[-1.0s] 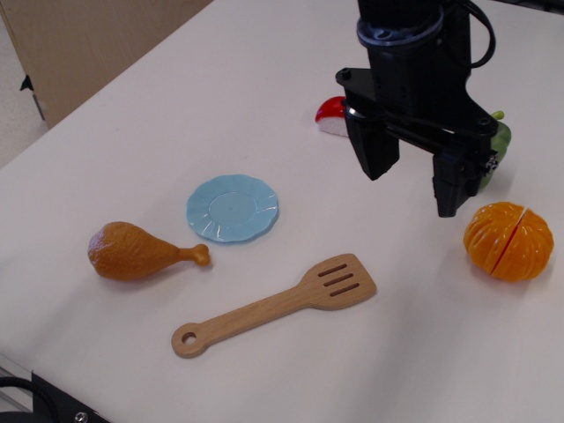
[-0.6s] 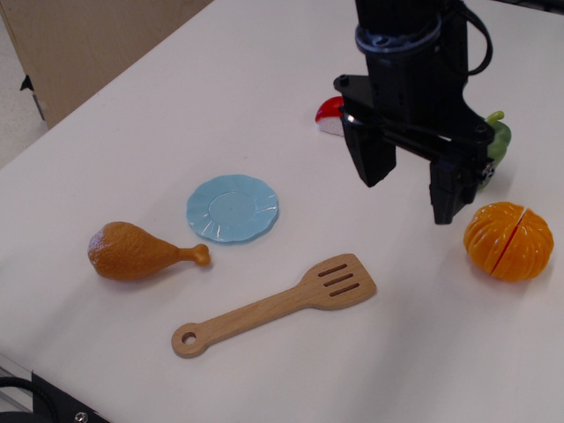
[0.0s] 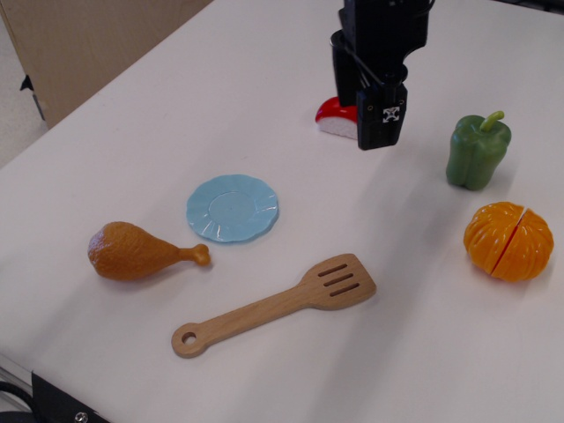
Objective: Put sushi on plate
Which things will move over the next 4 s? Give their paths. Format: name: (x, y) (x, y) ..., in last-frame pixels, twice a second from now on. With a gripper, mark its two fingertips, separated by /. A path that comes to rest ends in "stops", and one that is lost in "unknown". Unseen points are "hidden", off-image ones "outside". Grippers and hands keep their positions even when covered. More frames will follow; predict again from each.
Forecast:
red and white toy sushi: (346, 118) (346, 118) (346, 118) (346, 118) (345, 117) (302, 140) (245, 164) (215, 179) (226, 195)
black robot gripper: (350, 104)/(377, 146) (367, 77)/(371, 115) (360, 82)/(360, 113) (353, 105)/(351, 135) (352, 121)/(350, 139) (310, 143)/(308, 164) (254, 168)/(252, 191) (222, 183)/(221, 206) (231, 197)/(231, 219)

